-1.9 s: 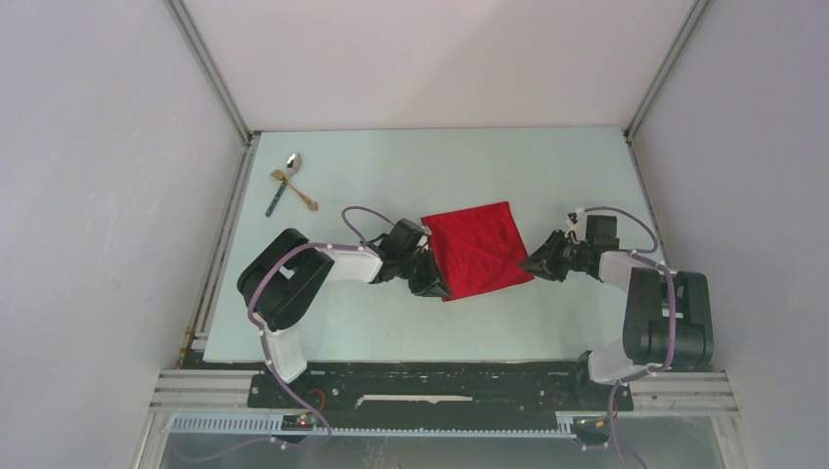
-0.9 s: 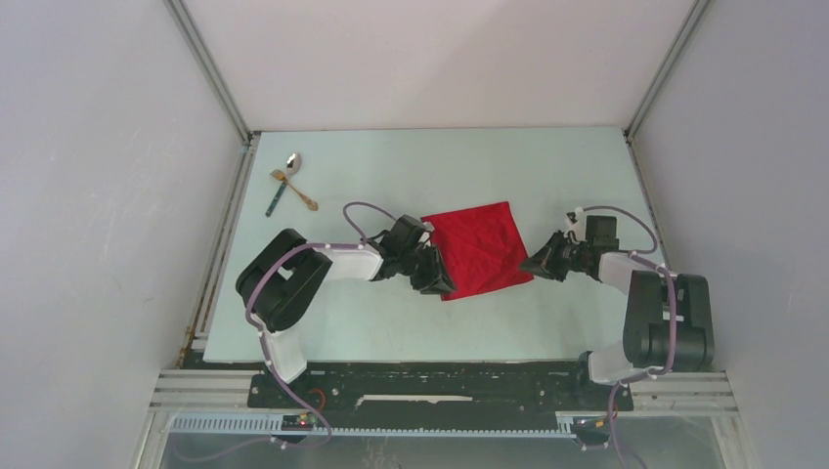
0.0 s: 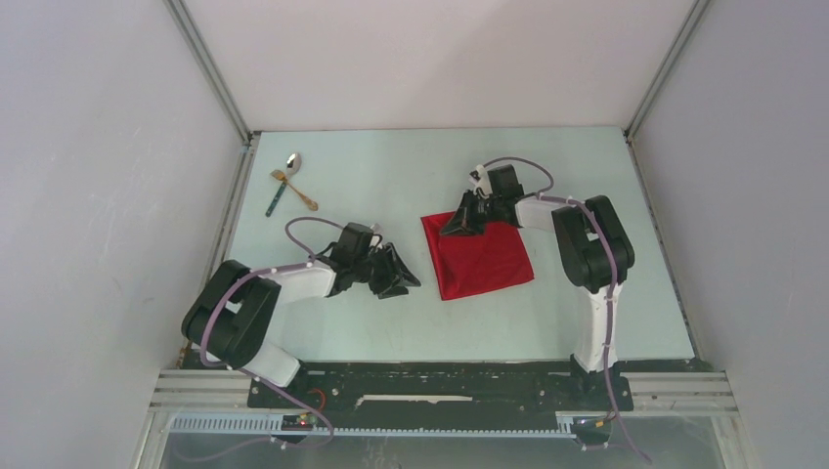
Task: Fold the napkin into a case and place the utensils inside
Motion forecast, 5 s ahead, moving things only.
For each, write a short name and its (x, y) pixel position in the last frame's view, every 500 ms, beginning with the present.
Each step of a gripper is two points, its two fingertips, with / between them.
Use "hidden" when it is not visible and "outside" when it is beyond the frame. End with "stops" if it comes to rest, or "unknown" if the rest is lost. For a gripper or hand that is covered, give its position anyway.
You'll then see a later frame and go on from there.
robot's left gripper: (409, 291)/(419, 283) (406, 292)/(418, 284) (406, 292)/(418, 285) (407, 293)/(418, 285) (416, 274)/(428, 267) (449, 224)/(452, 222) (443, 218)/(443, 218) (434, 220)/(434, 220) stops
robot's right gripper: (443, 232)/(443, 232) (438, 224)/(438, 224) (432, 219)/(432, 219) (430, 222)/(430, 223) (425, 217)/(435, 223) (476, 183)/(487, 193) (477, 196)/(484, 206) (474, 196)/(482, 207) (423, 235)/(436, 240) (423, 276)/(433, 280) (431, 286)/(441, 291)

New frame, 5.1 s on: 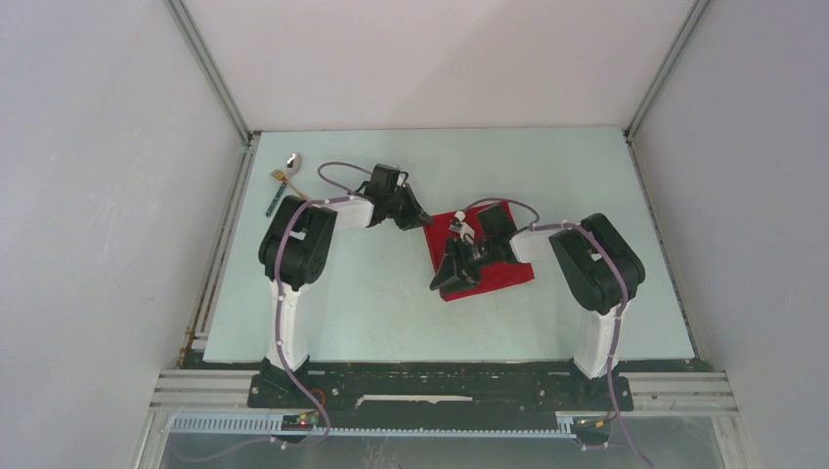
robot's left gripper: (432, 221)/(432, 221) (430, 221)/(430, 221) (430, 221)/(430, 221) (421, 223)/(428, 218) (442, 270)/(442, 270) (446, 291)/(446, 291) (448, 293)/(448, 293) (448, 293)/(448, 293) (448, 278)/(455, 274) (388, 259)/(401, 255) (366, 287)/(380, 281)
robot's right gripper: (431, 286)/(441, 292) (427, 277)/(436, 282) (430, 282)/(440, 288) (456, 238)/(464, 248) (452, 241)/(459, 251) (444, 250)/(450, 259) (455, 234)/(460, 244) (470, 196)/(474, 208) (492, 167)/(506, 179) (458, 256)/(471, 253) (429, 288)/(445, 278)

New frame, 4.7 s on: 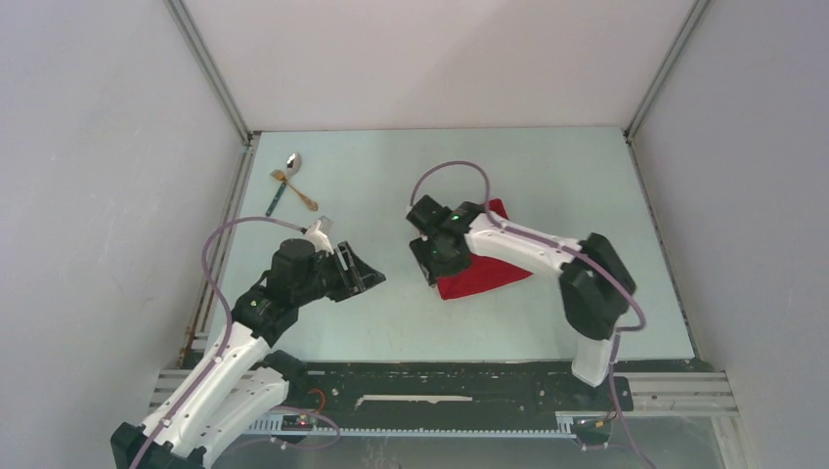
robot's left gripper: (369, 281)/(383, 276) (366, 290)/(380, 284) (368, 286)/(381, 279) (370, 284)/(382, 277) (369, 284)/(381, 277) (367, 285)/(379, 277) (366, 287)/(379, 279) (377, 283)/(388, 267) (409, 263)/(418, 241) (421, 253)/(428, 230) (425, 240)/(430, 224)
robot's right gripper: (434, 283)/(453, 274) (435, 285)/(444, 280) (444, 286)/(449, 283) (440, 293)/(452, 285) (440, 295)/(453, 288) (441, 294)/(453, 288) (449, 288)/(449, 288) (450, 288)/(450, 288) (451, 278)/(451, 278) stops

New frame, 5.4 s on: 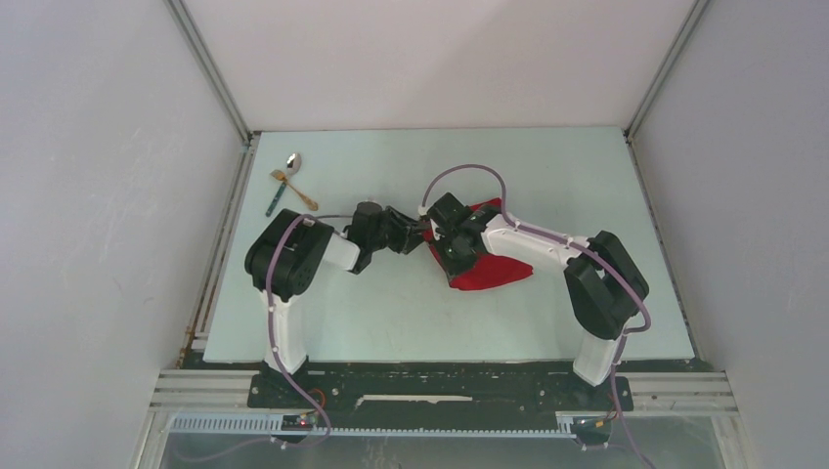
red cloth napkin: (478, 246) (465, 251) (336, 279) (342, 308) (371, 295) (379, 291) stops
robot's left gripper: (426, 237)/(430, 226) (415, 227)/(415, 227) (325, 230)/(325, 230) (374, 255)/(374, 255) (415, 246)/(431, 243) (404, 291)/(426, 291) (410, 314)/(423, 316) (413, 317)/(419, 318) (418, 317)/(418, 317) (428, 321)/(428, 321) (423, 322)/(436, 326)
robot's right gripper: (452, 277)/(452, 277) (439, 287)/(439, 287) (344, 326)/(344, 326) (396, 322)/(396, 322) (427, 325)/(433, 327) (442, 320)/(450, 322) (436, 319)/(441, 321) (436, 321)/(439, 322) stops

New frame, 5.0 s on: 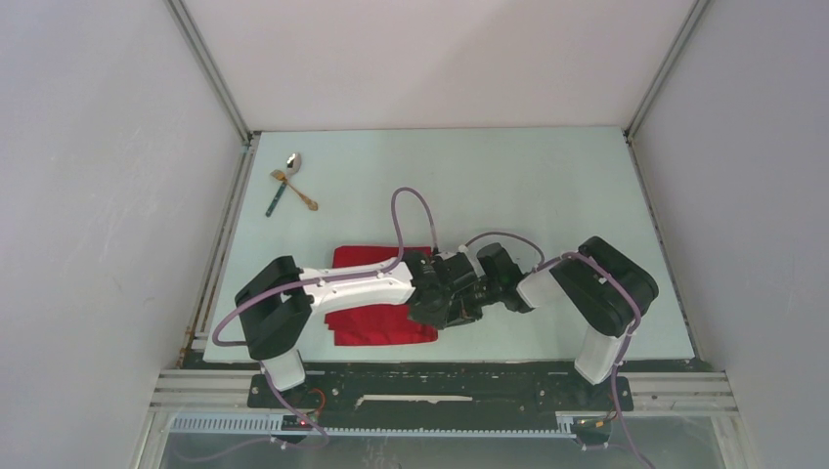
red cloth napkin: (383, 295) (383, 295) (383, 297) (384, 299) (385, 300) (386, 300) (386, 301) (389, 300) (401, 296) (415, 294) (417, 294)
robot's left gripper: (424, 322)/(436, 326) (416, 324)/(426, 327) (422, 328)/(422, 328) (430, 334)/(430, 334) (432, 340)/(432, 340) (427, 327)/(440, 331) (380, 292)/(396, 290) (363, 272)/(377, 266) stops
robot's right gripper: (436, 325)/(436, 325) (433, 331)/(438, 333) (432, 336)/(432, 336) (431, 336)/(431, 336) (430, 336)/(430, 336) (432, 336)/(433, 336) (433, 339)/(443, 342) (427, 338)/(428, 338) (452, 319)/(452, 319) (471, 316)/(480, 317) (471, 308)/(483, 307)

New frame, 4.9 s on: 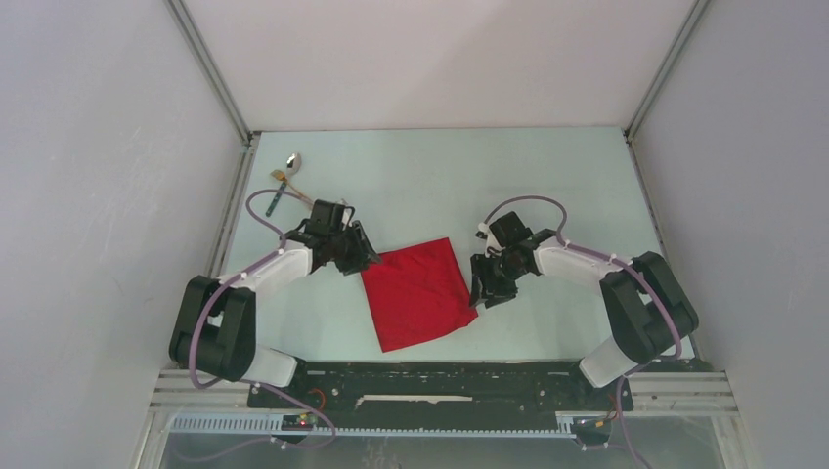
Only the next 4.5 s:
robot's left gripper: (368, 267)/(379, 261) (361, 272)/(372, 266) (368, 262)/(380, 256) (368, 270)/(379, 263) (360, 256)/(374, 248) (301, 261)/(325, 243) (282, 272)/(305, 250) (279, 271)/(302, 250) (279, 271)/(303, 251) (298, 280)/(320, 260)
robot's right gripper: (471, 306)/(484, 306) (475, 310)/(482, 309) (462, 306)/(475, 303) (463, 317)/(468, 317) (450, 313)/(470, 306) (367, 332)/(395, 315) (369, 348)/(392, 338) (375, 341)/(398, 333) (386, 339)/(397, 335) (394, 331)/(394, 331)

